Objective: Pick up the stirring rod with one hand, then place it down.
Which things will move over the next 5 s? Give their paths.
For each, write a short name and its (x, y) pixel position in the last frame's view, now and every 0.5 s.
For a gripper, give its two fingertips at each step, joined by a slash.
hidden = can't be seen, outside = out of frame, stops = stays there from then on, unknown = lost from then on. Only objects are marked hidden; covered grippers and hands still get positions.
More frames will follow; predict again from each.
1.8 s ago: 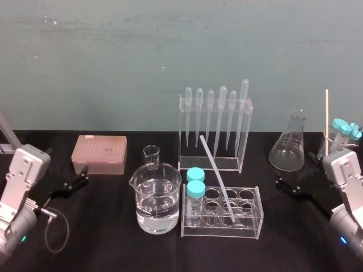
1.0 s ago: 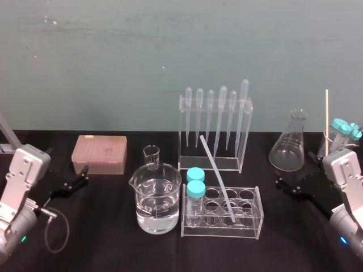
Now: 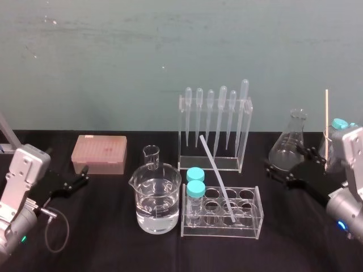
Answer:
translucent white stirring rod: (218, 178) (218, 178) (218, 178) (218, 178) (218, 178) (218, 178) (218, 177) (225, 164) (241, 109) (248, 89) (248, 94)
robot's right gripper: (264, 159)/(294, 146) (212, 157)/(236, 142) (192, 158)/(216, 143) (187, 157)/(212, 142) (190, 155)/(209, 143) (196, 152)/(204, 147) (201, 149)/(203, 148) (214, 132)/(216, 130) (240, 62)/(243, 61) (247, 54)/(250, 53) (244, 61)/(247, 59)

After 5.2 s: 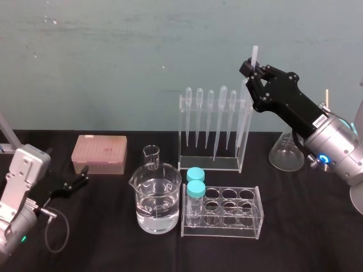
translucent white stirring rod: (247, 96) (246, 100) (246, 101) (245, 105) (242, 113) (238, 146) (234, 156) (231, 167) (227, 177) (225, 178) (222, 179)
robot's right gripper: (243, 63)/(246, 61) (242, 67)/(244, 65) (241, 68)/(244, 67) (241, 72)/(243, 70) (237, 80)/(240, 79) (230, 117)/(232, 115) (221, 132)/(223, 130) (219, 144)/(221, 142) (217, 151)/(219, 149) (213, 152)/(221, 145) (209, 153)/(228, 136)

